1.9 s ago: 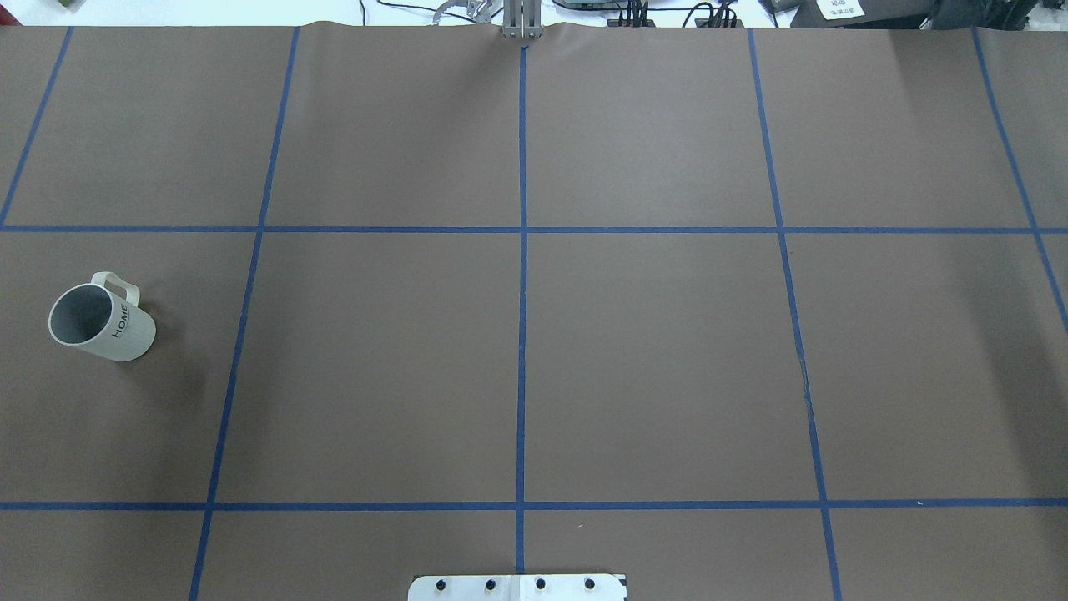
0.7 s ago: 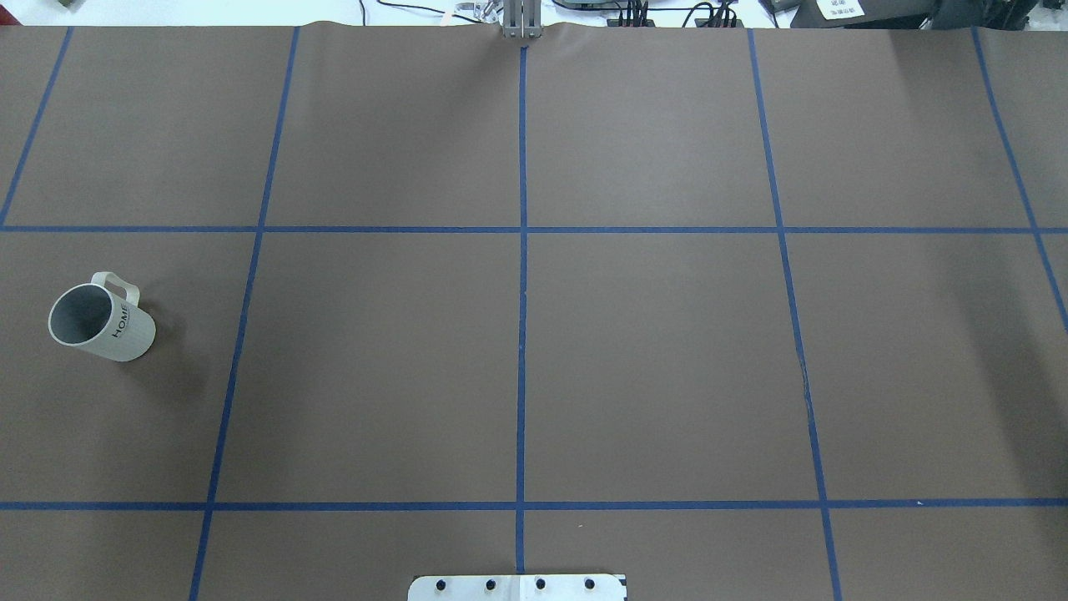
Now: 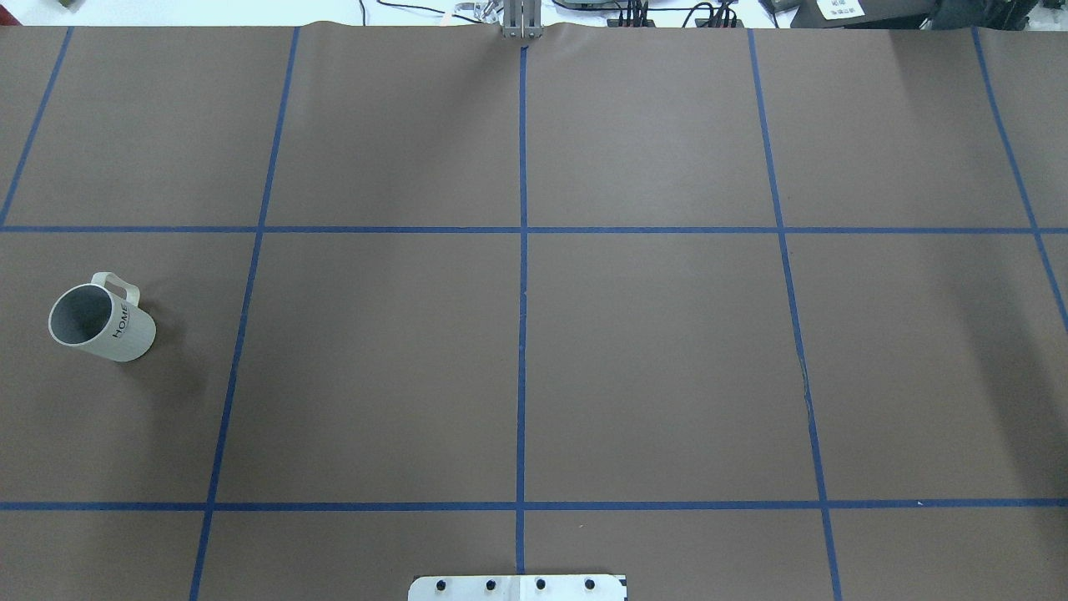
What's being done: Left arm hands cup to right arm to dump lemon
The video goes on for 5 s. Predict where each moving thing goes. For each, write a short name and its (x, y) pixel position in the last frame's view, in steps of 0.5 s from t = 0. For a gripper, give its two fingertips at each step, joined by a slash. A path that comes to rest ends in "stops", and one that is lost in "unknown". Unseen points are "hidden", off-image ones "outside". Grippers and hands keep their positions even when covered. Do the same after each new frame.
white mug: (103, 322) (103, 322) (103, 322) (103, 321) (99, 317) (97, 282) (133, 215) (199, 167) (277, 133) (354, 105) (410, 87)
robot's left gripper: outside outside/(51, 285) (5, 322)/(75, 310) (25, 336)/(84, 326) (60, 335)/(65, 334) (43, 296)/(47, 295) (85, 220)/(89, 219) (143, 164)/(147, 162) (226, 142)/(229, 140) (315, 122)/(318, 119) (380, 104)/(383, 101)
robot's right gripper: outside outside outside outside outside outside outside outside (957, 155)/(1009, 130) (842, 135)/(891, 105) (729, 177)/(774, 139)

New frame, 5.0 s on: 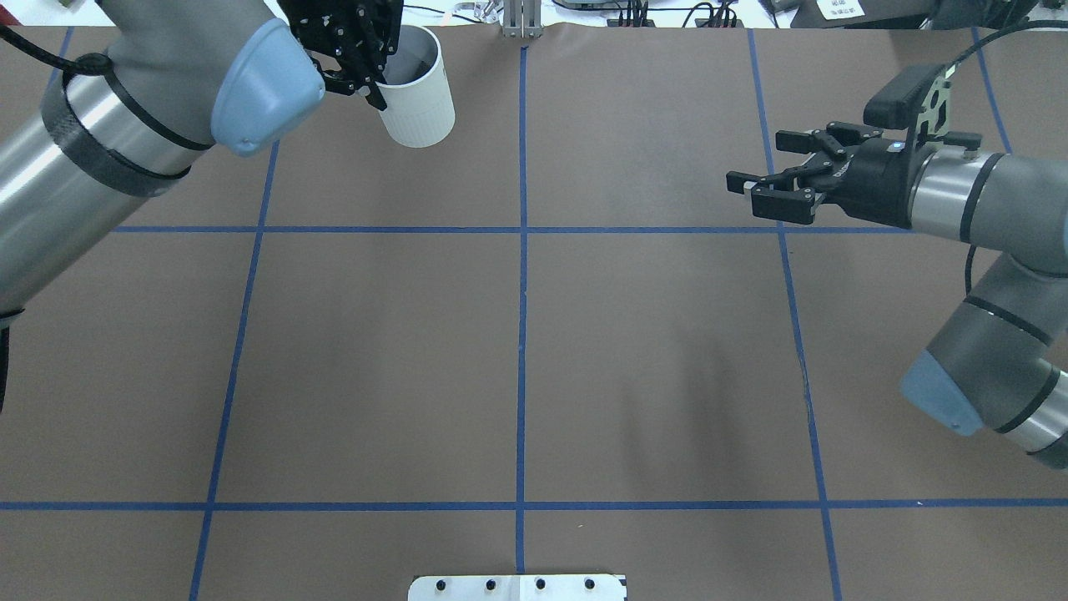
white mug: (412, 87) (472, 93) (525, 119) (554, 120) (571, 143) (587, 167) (600, 185) (614, 194) (623, 199) stops
robot's left gripper: (381, 104)/(384, 101) (441, 109)/(443, 106) (500, 136)/(502, 133) (531, 136)/(532, 133) (549, 160)/(550, 157) (566, 183)/(567, 180) (579, 202)/(581, 199) (592, 213)/(593, 210) (601, 223)/(603, 220) stops
robot's right gripper: (726, 179)/(771, 140) (633, 224)/(681, 181) (615, 244)/(665, 199) (592, 252)/(642, 205) (580, 248)/(630, 199) (582, 241)/(633, 193) (583, 239)/(634, 191) stops

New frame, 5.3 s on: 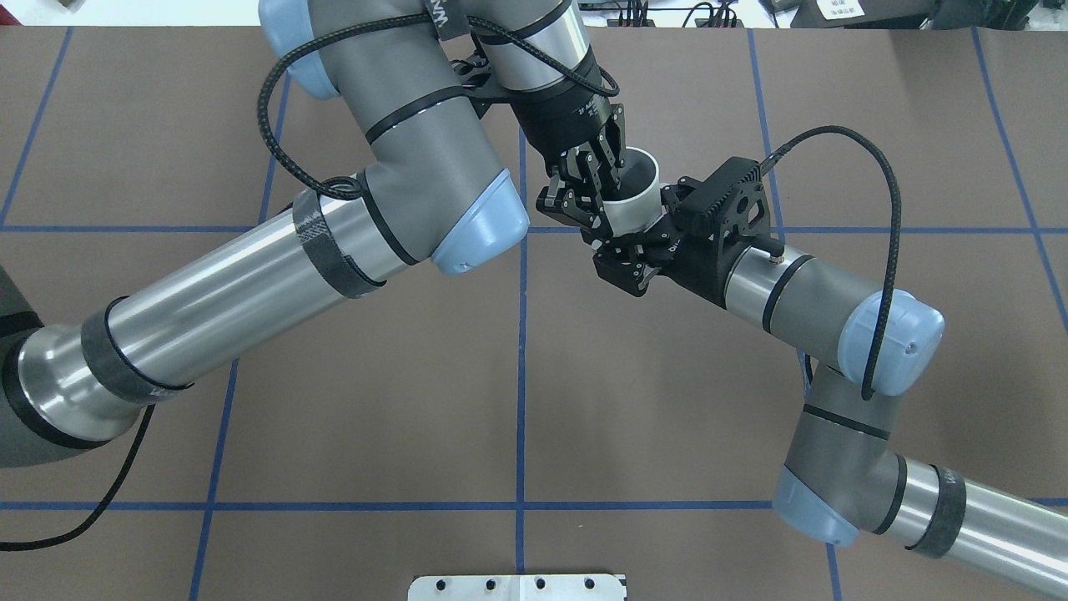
white mug: (629, 197) (633, 194) (641, 190) (785, 120) (955, 69) (1066, 80) hidden hidden hidden hidden hidden
robot's left gripper: (603, 230)/(612, 214) (589, 243)/(623, 180) (562, 193)/(596, 126) (518, 146)/(551, 78) (507, 141)/(539, 73) (482, 128)/(516, 60) (478, 126)/(512, 58) (473, 120)/(508, 51) (469, 115)/(505, 46) (462, 102)/(498, 32) (454, 87)/(490, 15)
robot's right gripper: (584, 229)/(631, 188) (586, 228)/(633, 187) (606, 223)/(653, 183) (741, 150)/(795, 117) (908, 90)/(974, 72) (1041, 109)/outside outside outside outside outside outside

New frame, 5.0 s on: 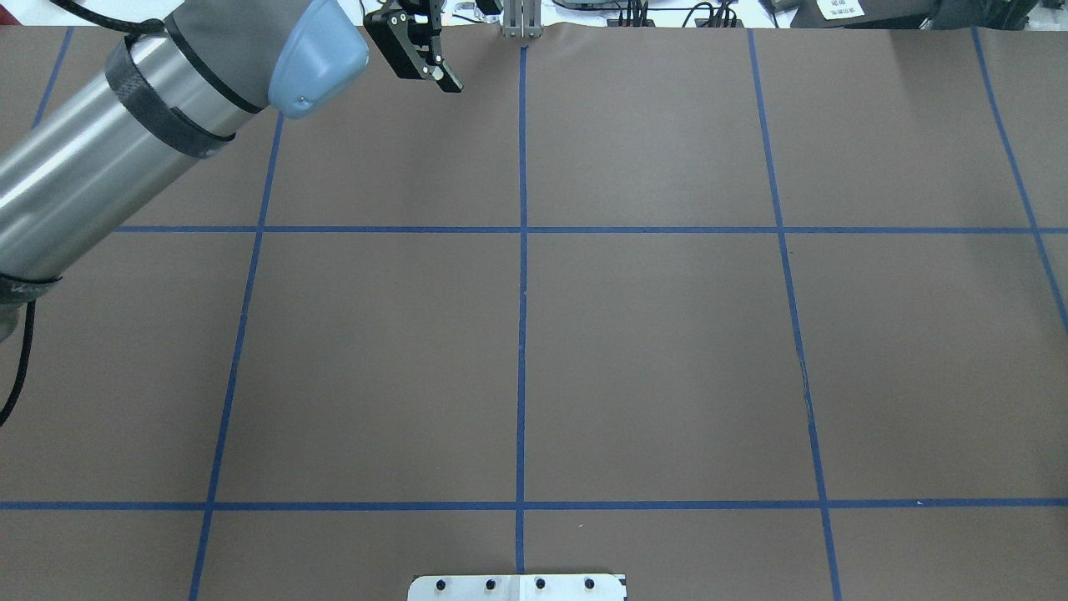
robot's left gripper: (454, 87)/(490, 15) (449, 80)/(487, 8) (444, 77)/(487, 5) (440, 72)/outside (435, 67)/outside (433, 63)/outside (431, 61)/outside stops

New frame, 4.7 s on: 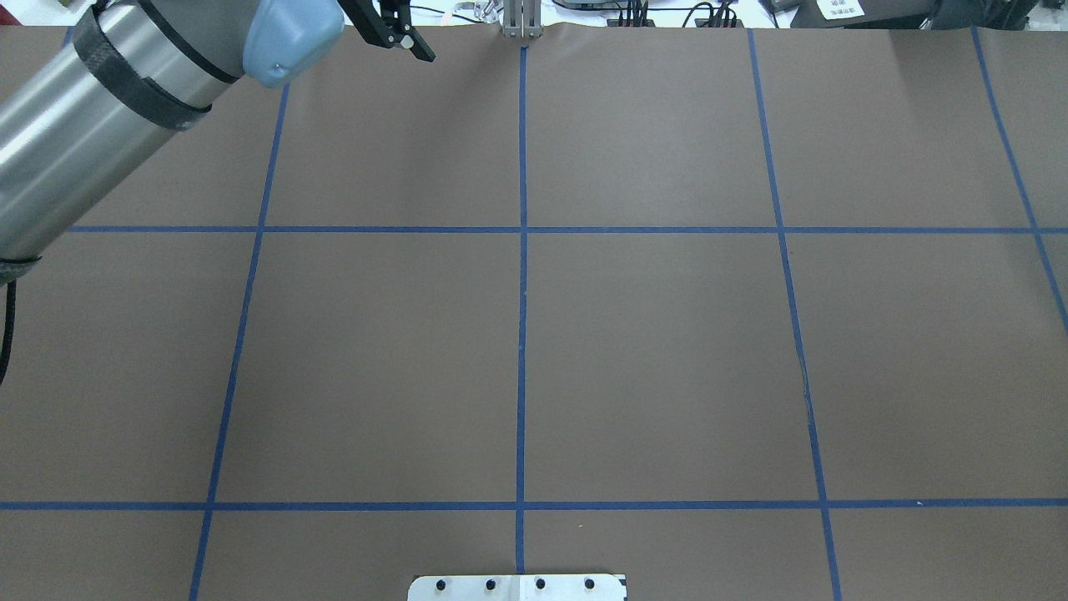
robot's left gripper: (427, 55)/outside (427, 55)/outside (426, 53)/outside (426, 52)/outside (428, 57)/outside (430, 61)/outside (430, 62)/outside (430, 63)/outside (425, 57)/outside (417, 47)/outside (399, 42)/outside

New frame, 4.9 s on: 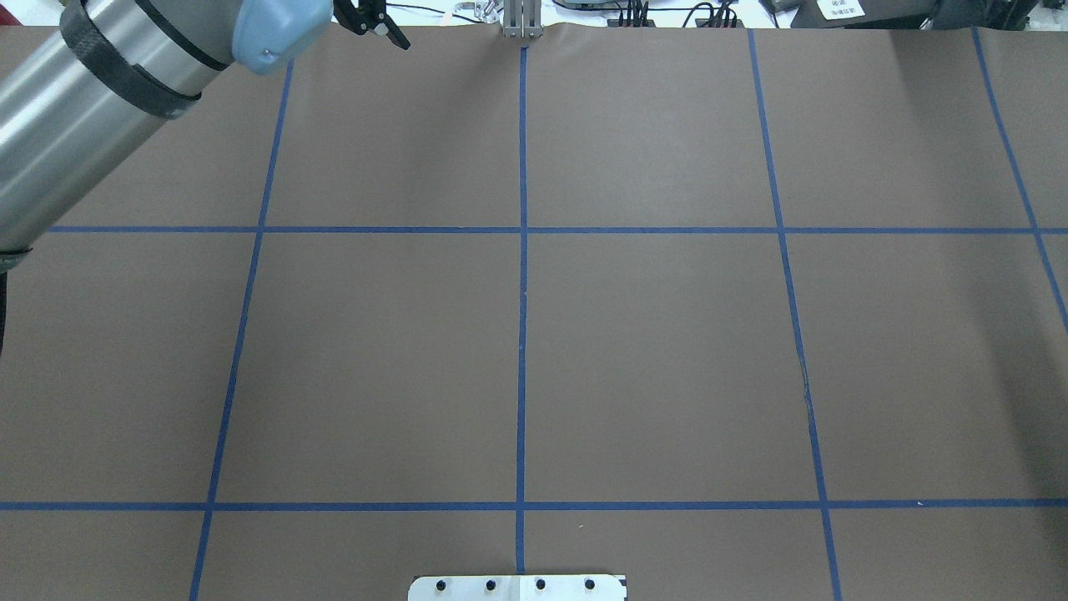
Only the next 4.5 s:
white mug: hidden hidden hidden (717, 100) (676, 95) (630, 131) (597, 150) stops
robot's left gripper: (403, 42)/outside (395, 42)/outside (404, 51)/outside (438, 76)/(499, 18) (459, 106)/(528, 54) (466, 118)/(537, 65) (480, 136)/(548, 88) (502, 163)/(564, 123) (517, 184)/(573, 149) (530, 189)/(575, 161)
robot's right gripper: outside (1010, 56)/(1063, 53) (789, 127)/(844, 103) (678, 135)/(733, 103) (642, 128)/(700, 90) (597, 163)/(654, 124) (567, 182)/(623, 142) stops

